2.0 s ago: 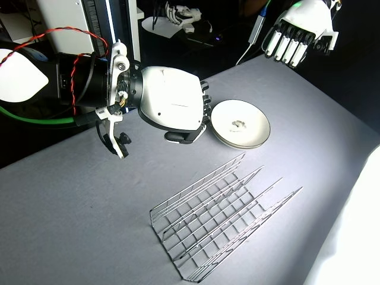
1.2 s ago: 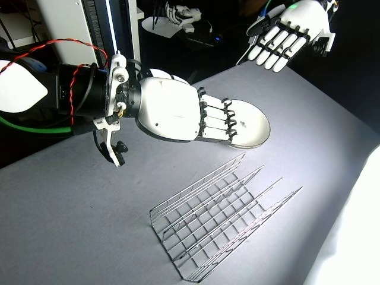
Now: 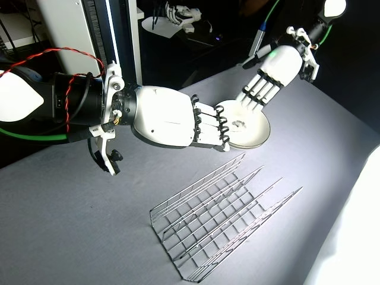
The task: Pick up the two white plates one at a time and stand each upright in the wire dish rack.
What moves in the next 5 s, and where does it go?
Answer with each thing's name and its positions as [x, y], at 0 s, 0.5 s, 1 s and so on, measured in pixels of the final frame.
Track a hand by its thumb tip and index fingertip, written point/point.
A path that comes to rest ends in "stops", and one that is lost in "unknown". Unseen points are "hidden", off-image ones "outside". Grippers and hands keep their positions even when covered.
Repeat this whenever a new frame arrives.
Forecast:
white plate with dark rim: [240, 123] [240, 123] [240, 123] [239, 123] [237, 125] [234, 126] stops
left robot hand: [181, 110]/[223, 118] [180, 110]/[224, 116] [180, 111]/[228, 111] [179, 118]/[231, 108] [178, 125]/[230, 112] [177, 132]/[229, 115] [181, 142]/[231, 119] [196, 146]/[239, 122] [205, 145]/[241, 124] [217, 137]/[236, 126] [222, 132]/[234, 124]
right robot hand: [244, 67]/[235, 105] [247, 74]/[242, 108] [247, 77]/[242, 110] [244, 80]/[239, 112] [238, 84]/[234, 115] [233, 89]/[229, 119] [229, 91]/[226, 121] [229, 91]/[226, 121] [229, 91]/[226, 121] [230, 91]/[226, 121] [238, 86]/[238, 116]

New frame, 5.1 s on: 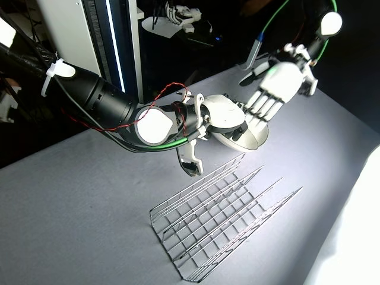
white plate with dark rim: [232, 125] [230, 123] [236, 116] [241, 108] [252, 105] [267, 107] [268, 131] [264, 160] [246, 190] [232, 206] [229, 209]
left robot hand: [223, 131]/[234, 123] [222, 127]/[233, 120] [227, 115]/[240, 107] [233, 105]/[247, 100] [241, 98]/[260, 96] [256, 98]/[277, 98] [257, 119]/[280, 120] [255, 145]/[278, 147] [237, 178]/[258, 184] [223, 195]/[242, 202] [219, 188]/[264, 200]
right robot hand: [240, 84]/[241, 115] [256, 69]/[263, 104] [265, 58]/[277, 91] [256, 60]/[271, 93] [259, 57]/[276, 93] [262, 54]/[277, 91] [259, 57]/[271, 93] [256, 60]/[264, 96] [251, 64]/[258, 100] [244, 71]/[251, 108] [240, 78]/[247, 114]

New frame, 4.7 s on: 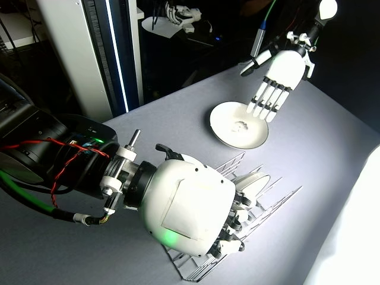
white plate with dark rim: [239, 125] [239, 125] hidden hidden [249, 123] stops
left robot hand: [220, 197]/[239, 204] [218, 182]/[281, 197] [217, 133]/[293, 116] [216, 133]/[279, 113] [215, 134]/[265, 111] [215, 133]/[258, 111] [219, 138]/[259, 117] [223, 142]/[261, 121] [230, 138]/[257, 122] [237, 132]/[252, 122] [239, 128]/[250, 120]
right robot hand: [242, 75]/[248, 112] [239, 80]/[246, 116] [240, 84]/[249, 119] [240, 83]/[249, 119] [239, 83]/[248, 119] [239, 83]/[248, 119] [239, 83]/[248, 119] [239, 83]/[248, 119] [239, 83]/[248, 119] [239, 83]/[248, 119] [243, 83]/[252, 119]

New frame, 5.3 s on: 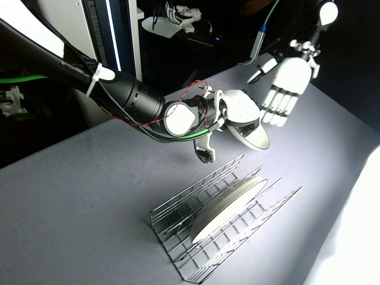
white plate with dark rim: [247, 126] [244, 118] [245, 107] [252, 99] [261, 103] [262, 119] [248, 139] [237, 158] [228, 169] [226, 172] [225, 173]
left robot hand: [238, 128]/[249, 121] [237, 117]/[249, 110] [239, 102]/[254, 97] [244, 92]/[261, 89] [250, 93]/[270, 92] [250, 106]/[271, 107] [237, 127]/[257, 129] [227, 146]/[246, 150] [218, 158]/[241, 161] [216, 149]/[251, 148] [217, 132]/[267, 125]
right robot hand: [249, 83]/[259, 119] [265, 79]/[281, 114] [272, 76]/[293, 110] [271, 74]/[292, 109] [271, 74]/[291, 109] [271, 75]/[291, 109] [271, 75]/[289, 109] [270, 75]/[288, 109] [269, 75]/[287, 109] [268, 74]/[285, 109] [265, 73]/[282, 109]

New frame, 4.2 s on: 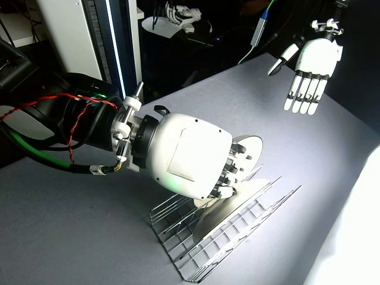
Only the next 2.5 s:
left robot hand: [216, 160]/[242, 162] [217, 143]/[258, 139] [218, 125]/[273, 116] [216, 102]/[287, 87] [199, 98]/[275, 72] [185, 96]/[265, 61]
right robot hand: [269, 75]/[286, 109] [267, 74]/[284, 109] [264, 73]/[281, 108] [259, 69]/[274, 106] [254, 60]/[260, 99] [250, 52]/[249, 94]

